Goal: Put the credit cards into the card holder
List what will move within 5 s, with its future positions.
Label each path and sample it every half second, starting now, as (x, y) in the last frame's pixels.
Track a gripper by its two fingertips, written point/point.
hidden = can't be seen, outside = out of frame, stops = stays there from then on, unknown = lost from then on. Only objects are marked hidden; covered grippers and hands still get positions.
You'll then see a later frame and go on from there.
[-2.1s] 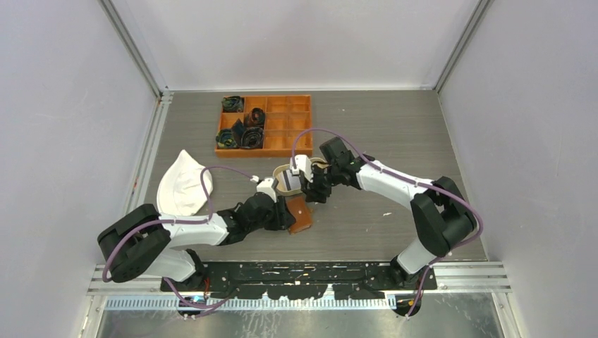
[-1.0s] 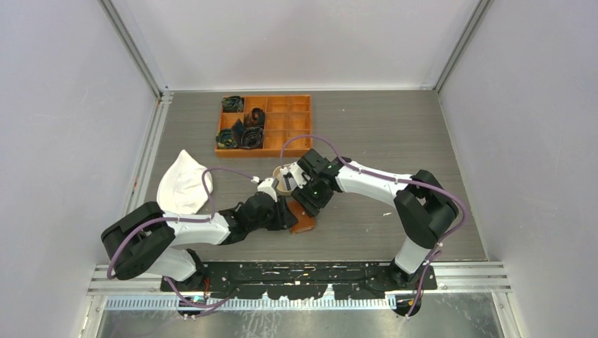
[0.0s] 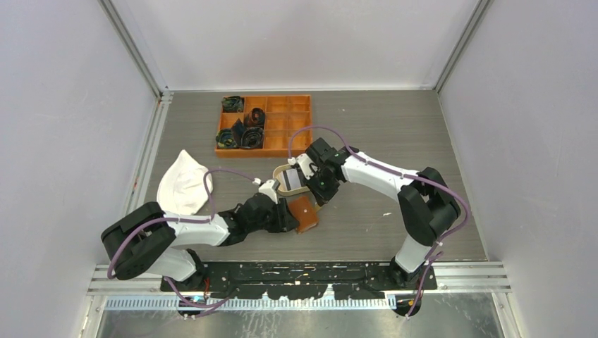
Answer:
robot's left gripper: (290, 223)/(299, 223) (291, 218)/(299, 219) (288, 208)/(292, 208) (295, 209)/(298, 209) stops
robot's right gripper: (320, 204)/(321, 204) (317, 197)/(317, 197) (310, 199)/(310, 199) (308, 202)/(308, 202) (306, 207)/(307, 205) (306, 203)/(307, 203) (309, 196)/(311, 193) (309, 197)/(316, 184) (307, 209)/(313, 197) (308, 205)/(310, 201) (308, 202)/(308, 202)

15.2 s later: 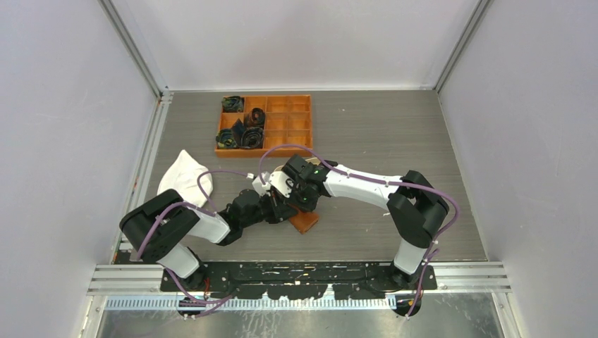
robot's left gripper: (296, 211)/(297, 211) (296, 211)/(296, 211) (293, 212)/(293, 212) (291, 213)/(291, 213) (284, 212)/(285, 212) (268, 214)/(269, 214) (277, 222)/(278, 222) (286, 216)/(287, 216) (291, 211)/(292, 211) stops

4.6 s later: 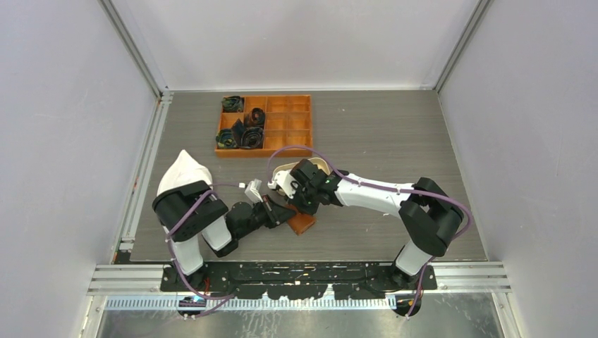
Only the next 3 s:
robot's left gripper: (295, 211)/(295, 211) (295, 211)/(295, 210) (294, 211)/(295, 211) (294, 211)/(294, 211) (292, 211)/(292, 211) (291, 210)/(292, 210) (272, 189)/(285, 192)
robot's right gripper: (300, 212)/(301, 212) (301, 212)/(301, 212) (300, 213)/(300, 213) (299, 214)/(299, 214) (296, 217)/(296, 217) (300, 223)/(301, 215) (331, 172)/(349, 151)

